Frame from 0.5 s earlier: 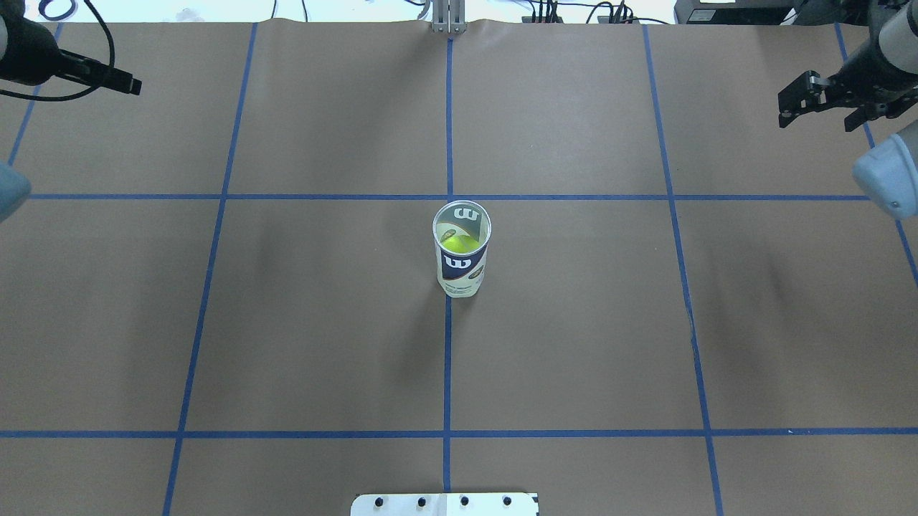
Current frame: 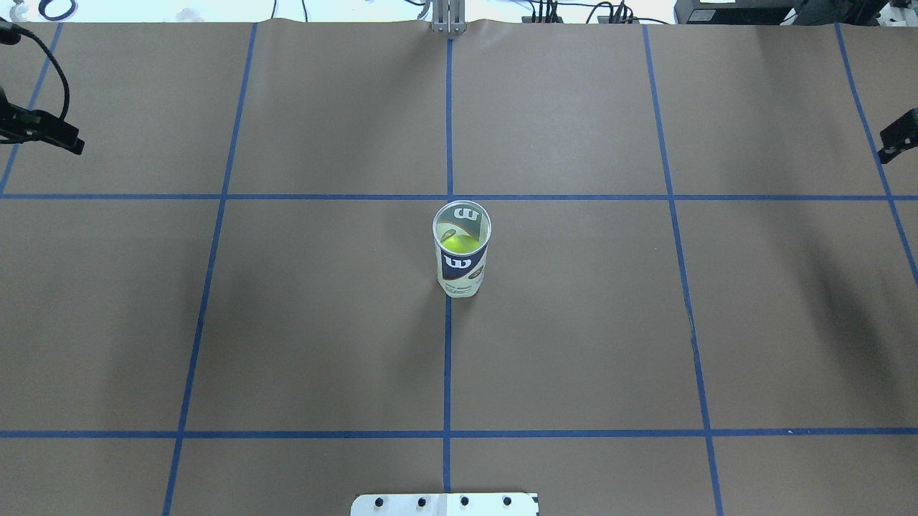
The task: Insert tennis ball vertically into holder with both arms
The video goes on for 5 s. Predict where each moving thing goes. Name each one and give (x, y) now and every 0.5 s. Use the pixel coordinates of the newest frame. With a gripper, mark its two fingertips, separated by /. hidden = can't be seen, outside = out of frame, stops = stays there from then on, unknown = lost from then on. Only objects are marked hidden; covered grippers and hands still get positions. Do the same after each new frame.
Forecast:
robot's left gripper: (24, 139)/(77, 150) outside/(18, 163) outside outside outside outside outside outside outside outside outside
robot's right gripper: (883, 160)/outside outside outside outside outside outside outside outside outside outside outside

